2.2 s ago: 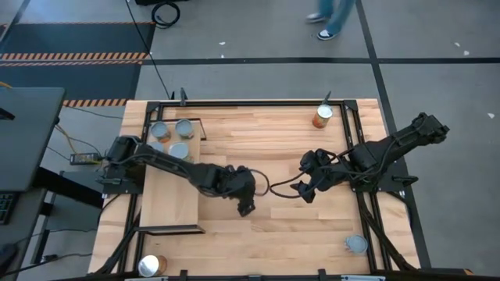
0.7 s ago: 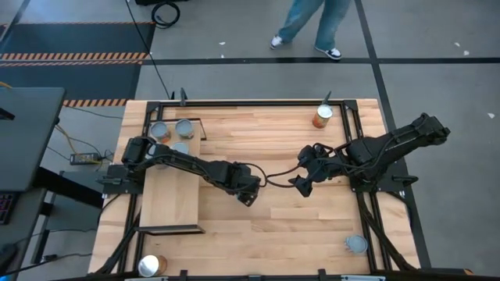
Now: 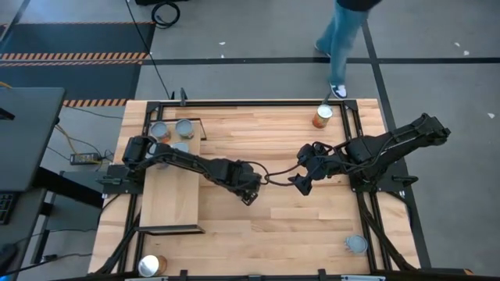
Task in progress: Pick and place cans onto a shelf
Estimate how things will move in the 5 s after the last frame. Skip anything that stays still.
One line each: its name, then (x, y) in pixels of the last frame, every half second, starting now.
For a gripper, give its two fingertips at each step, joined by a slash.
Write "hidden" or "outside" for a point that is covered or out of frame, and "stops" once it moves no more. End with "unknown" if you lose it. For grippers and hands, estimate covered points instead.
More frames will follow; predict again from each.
short can with grey lid: hidden (236, 198) (196, 205) (172, 194) (158, 188) stops
robot's left gripper: (240, 186)/(240, 187) (235, 190)/(235, 191) (198, 194)/(198, 194) (160, 180)/(160, 180) (155, 178)/(156, 180) (155, 176)/(156, 182) (172, 160)/(173, 165) (184, 155)/(184, 161) (184, 149)/(185, 156) (188, 145)/(189, 152) (190, 147)/(192, 154)
robot's right gripper: (289, 179)/(298, 164) (289, 180)/(298, 164) (287, 177)/(298, 163) (286, 176)/(298, 163) (286, 176)/(298, 164) (286, 176)/(297, 162) (288, 155)/(300, 141) (306, 121)/(323, 118) (294, 180)/(304, 167) (341, 254)/(349, 236) (341, 259)/(356, 248)

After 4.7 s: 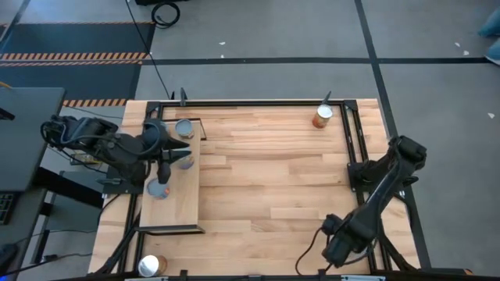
short can with grey lid: hidden hidden hidden hidden hidden (235, 172) hidden hidden (248, 197) stops
robot's left gripper: (189, 146)/(191, 152) (190, 147)/(192, 154) (190, 148)/(192, 155) (183, 155)/(183, 162) (166, 145)/(165, 153) (161, 144)/(161, 151) (162, 143)/(162, 150) (176, 144)/(176, 156) (216, 156)/(220, 172) (241, 177)/(242, 197) (242, 184)/(240, 202)
robot's right gripper: (343, 255)/(357, 240) (344, 259)/(358, 249) (348, 250)/(353, 247) (320, 232)/(321, 232) (260, 186)/(260, 186) (246, 188)/(246, 187) (255, 204)/(255, 203) (250, 209)/(249, 203) (283, 196)/(285, 186) (299, 204)/(304, 192) (298, 208)/(305, 191)

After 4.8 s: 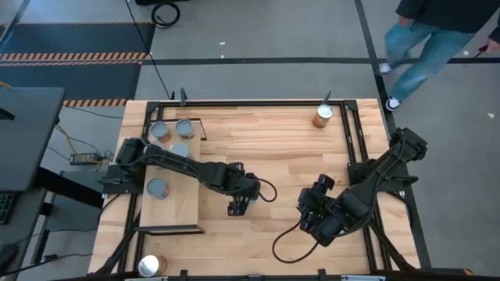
short can with grey lid: (248, 197) hidden hidden hidden hidden hidden hidden (213, 178) (195, 181) (178, 184) hidden
robot's left gripper: (242, 182)/(243, 201) (239, 185)/(234, 202) (250, 189)/(244, 207) (253, 193)/(250, 210) (256, 196)/(255, 211) (253, 196)/(253, 210) (246, 177)/(247, 194) (201, 172)/(202, 189) (179, 185)/(181, 203) (174, 180)/(183, 194) (175, 181)/(188, 192)
robot's right gripper: (298, 208)/(304, 192) (297, 209)/(305, 190) (297, 208)/(305, 189) (296, 206)/(304, 188) (293, 198)/(301, 180) (295, 201)/(299, 182) (292, 200)/(297, 182) (286, 198)/(292, 180) (285, 189)/(291, 172) (299, 176)/(308, 162) (307, 171)/(316, 157)

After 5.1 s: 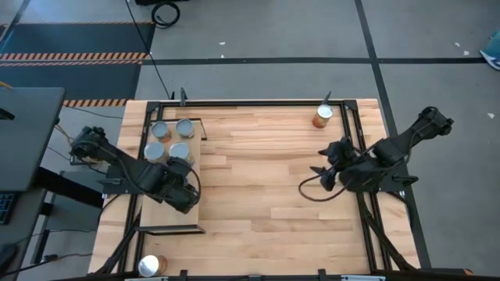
tall orange-labelled can: (152, 266) (152, 266) (152, 266) (152, 266) (152, 266) (152, 266) (152, 266) (152, 266) (152, 266) (155, 262) (159, 257)
robot's left gripper: (174, 179)/(188, 189) (173, 177)/(189, 186) (172, 176)/(189, 187) (168, 176)/(184, 187) (209, 184)/(211, 200) (201, 239)/(193, 257) (160, 266)/outside (139, 265)/outside (135, 265)/outside (135, 262)/(148, 277) (141, 254)/(155, 268)
robot's right gripper: (310, 168)/(318, 153) (314, 164)/(321, 149) (314, 163)/(322, 149) (315, 163)/(322, 148) (320, 159)/(326, 146) (315, 161)/(320, 145) (306, 165)/(312, 149) (303, 170)/(309, 153) stops

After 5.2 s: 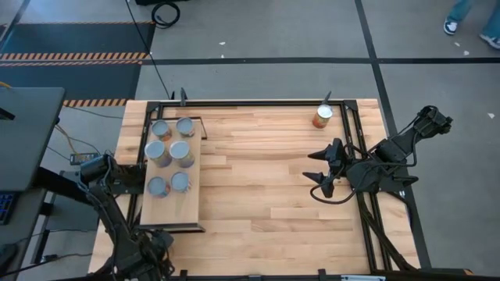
tall orange-labelled can: (160, 254) (165, 258) (176, 267) (177, 258) (167, 238) (157, 217) (152, 210) stops
robot's left gripper: (148, 248)/(161, 263) (158, 245)/(168, 261) (165, 262)/outside (190, 249)/(191, 272) (190, 214)/(191, 236) (150, 207)/(158, 223) (137, 203)/(153, 210) (138, 202)/(154, 210) (137, 205)/(153, 213) (136, 208)/(154, 217) (133, 210)/(149, 221)

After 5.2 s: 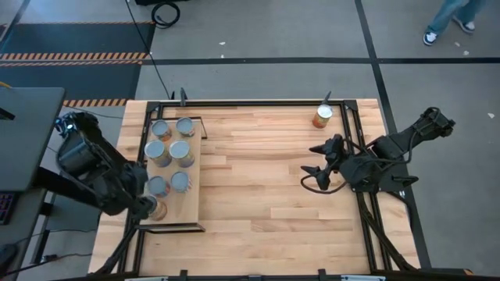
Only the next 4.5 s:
tall red and yellow can: (322, 116) (322, 116) (322, 116) (322, 116) (322, 117) (309, 123) (305, 132) (298, 142) (296, 148) (294, 155)
robot's left gripper: (130, 208)/(146, 218) (173, 173)/(183, 187) (195, 145)/(205, 165) (202, 140)/(211, 161) (199, 105)/(214, 120) (198, 95)/(213, 109) (200, 98)/(214, 113) (197, 101)/(211, 116) (196, 105)/(209, 120) (195, 120)/(205, 137)
robot's right gripper: (301, 168)/(309, 150) (301, 153)/(313, 139) (319, 116)/(338, 117) (317, 107)/(336, 111) (314, 106)/(333, 110) (309, 110)/(327, 114) (309, 119)/(319, 133) (305, 135)/(313, 149) (301, 140)/(312, 152) (302, 147)/(314, 160)

